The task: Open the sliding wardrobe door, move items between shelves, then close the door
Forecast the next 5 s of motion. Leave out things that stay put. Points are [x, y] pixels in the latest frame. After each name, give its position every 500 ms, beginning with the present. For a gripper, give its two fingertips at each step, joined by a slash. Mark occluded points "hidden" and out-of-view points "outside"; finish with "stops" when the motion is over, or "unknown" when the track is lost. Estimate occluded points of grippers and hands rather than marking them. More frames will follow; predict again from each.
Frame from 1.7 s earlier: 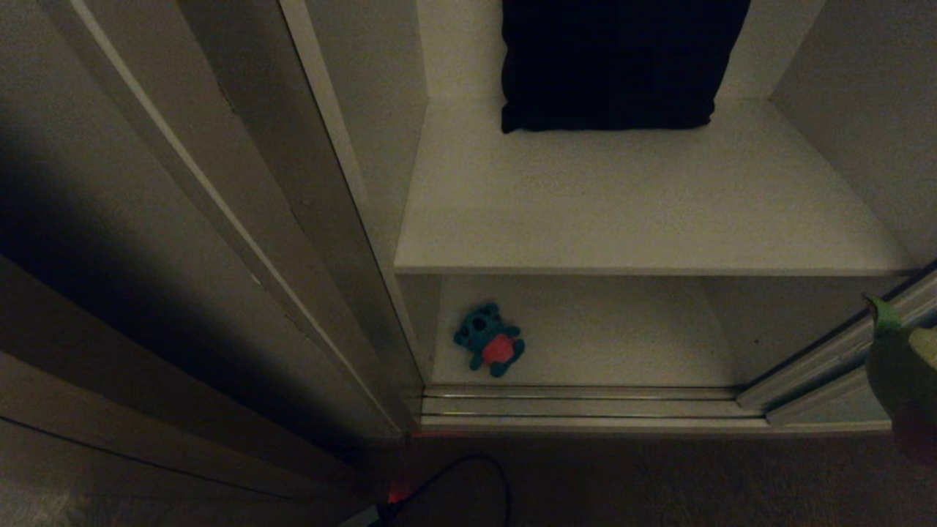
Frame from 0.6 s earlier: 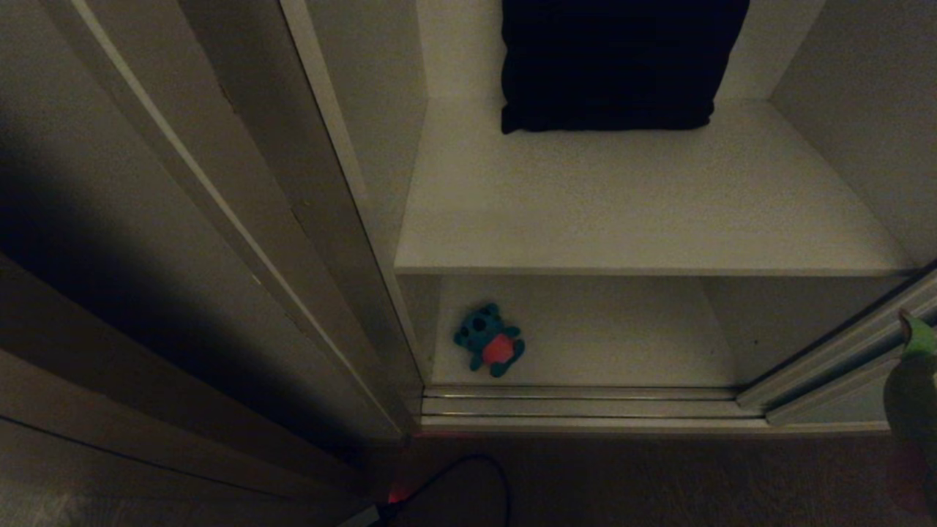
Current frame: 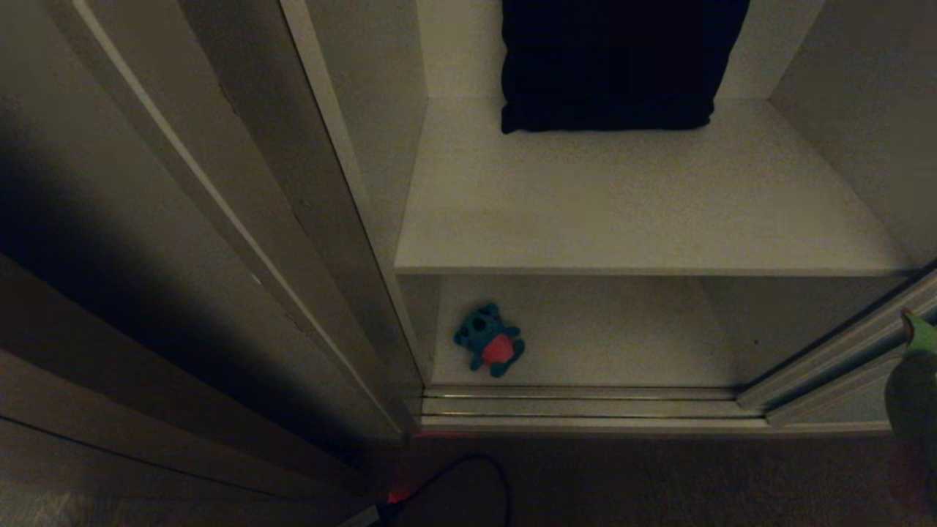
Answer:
frosted glass sliding door: [870, 392] [870, 392] [870, 392] [872, 387] [874, 379] [877, 368] [883, 356] [890, 346] [893, 342] [891, 345] [888, 348]

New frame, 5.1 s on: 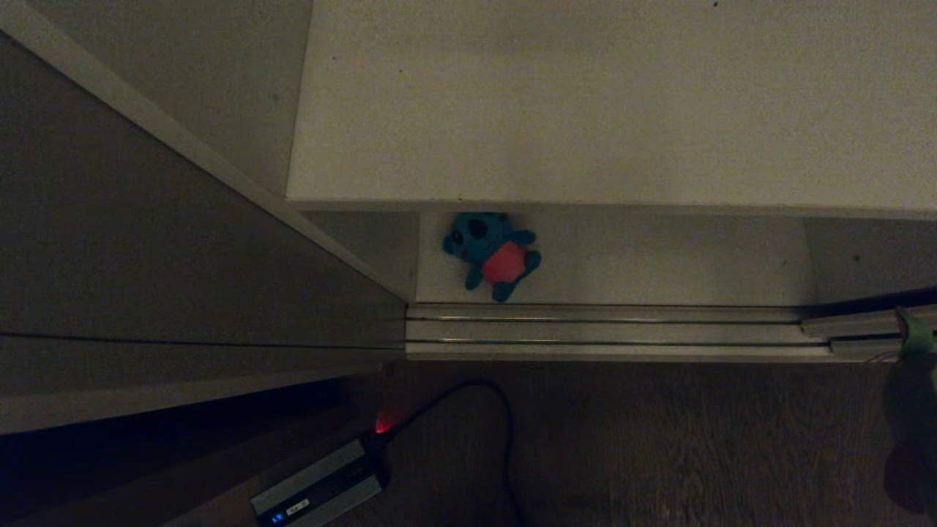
green avocado plush toy: [915, 407] [915, 407] [915, 407] [914, 407] [913, 408] [911, 410] [910, 384] [887, 353] [828, 337] [765, 286] [723, 247]
frosted glass sliding door: [887, 348] [887, 345] [886, 341] [885, 331] [884, 309] stops
robot's right gripper: outside outside outside outside outside outside outside outside [829, 400]/[833, 400] [760, 334]/[763, 334] [717, 283]/[719, 283]

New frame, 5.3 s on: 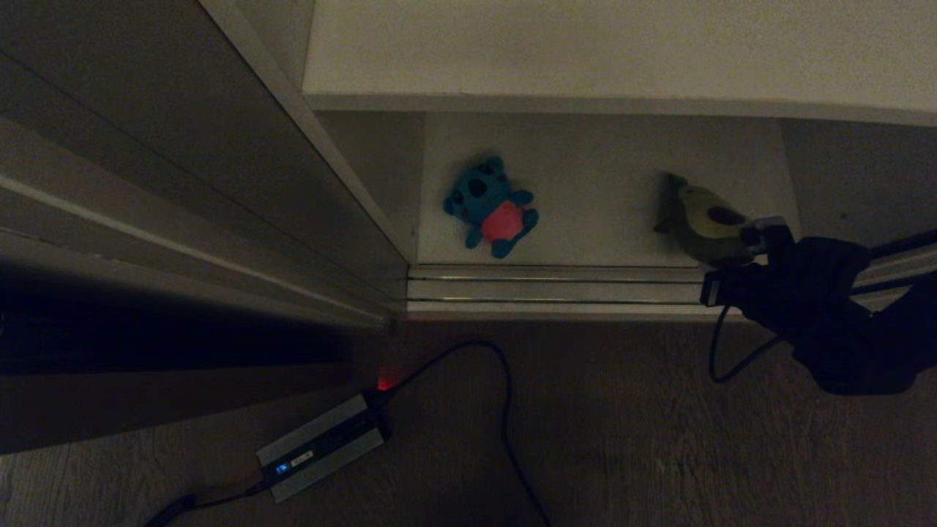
green avocado plush toy: [707, 221] [702, 212] [698, 205] [697, 207] [694, 214] [698, 214] [698, 213] [696, 213] [695, 212] [696, 193] [697, 187]
robot's right gripper: [705, 268]/[708, 268] [695, 253]/[697, 253] [686, 253]/[700, 251] [676, 257]/[715, 252] [679, 270]/[730, 262] [679, 285]/[734, 278] [704, 298]/[734, 294] [701, 301]/[702, 301] [692, 274]/[693, 274] [687, 249]/[688, 248] [689, 247]/[690, 247]

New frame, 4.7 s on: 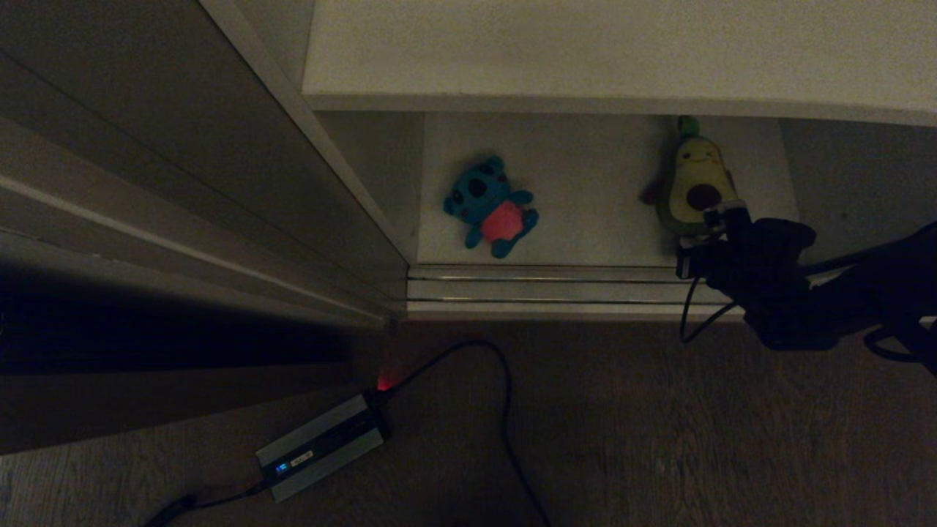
green avocado plush toy: [697, 187] [697, 187] [697, 187] [697, 187] [697, 187] [697, 187] [697, 187] [697, 187] [689, 197] [671, 224] [656, 250]
frosted glass sliding door: [884, 303] [884, 303] [884, 303] [884, 303] [884, 303] [884, 303] [884, 303] [884, 303] [884, 306] [882, 317] [878, 327]
robot's right gripper: [686, 244]/[687, 244] [696, 249]/[697, 249] [745, 274]/[746, 274] [885, 364]/[886, 364] outside outside stops

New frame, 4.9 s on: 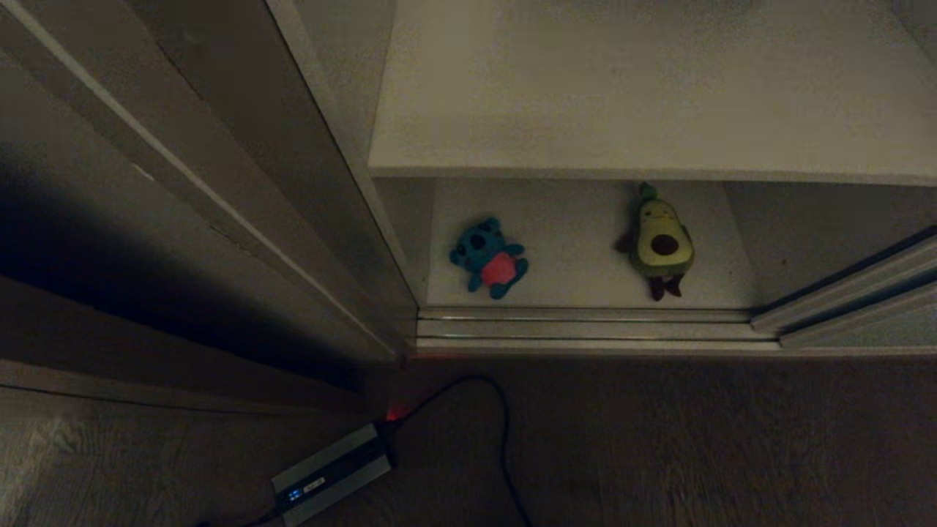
green avocado plush toy: [659, 243] [647, 268] [639, 286] [635, 294] [634, 298] [634, 299] [618, 300] [584, 300] [568, 300] [557, 300] [548, 300]
frosted glass sliding door: [878, 325] [876, 333] [874, 339] [873, 340] [873, 341] [873, 341] [868, 335] [856, 322] [851, 313] [849, 304] [846, 297]

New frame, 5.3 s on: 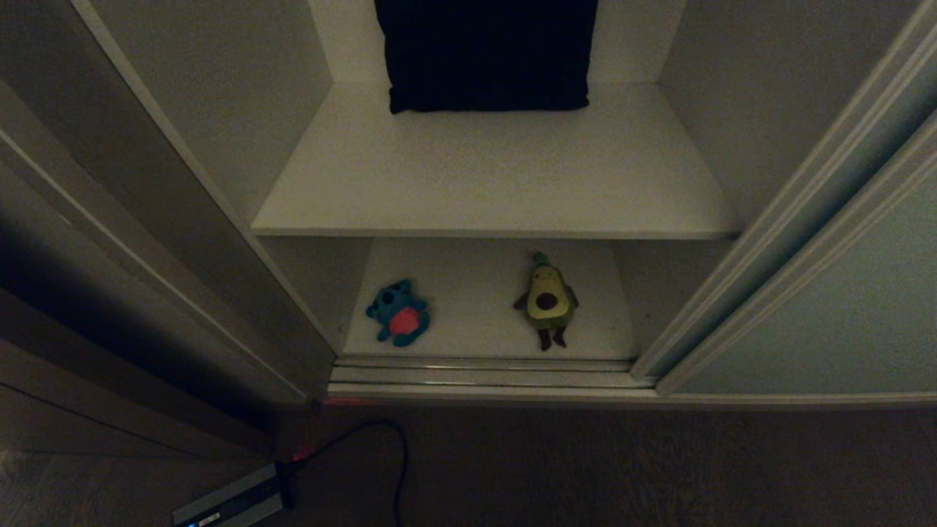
frosted glass sliding door: [846, 297] [846, 297] [846, 297] [846, 297] [846, 297] [846, 297] [845, 292] [841, 282] [827, 254] [789, 219] [745, 200]
robot's right gripper: outside outside outside outside outside outside outside outside [856, 138]/[858, 138] [771, 145]/[772, 145] [867, 191]/[868, 191]

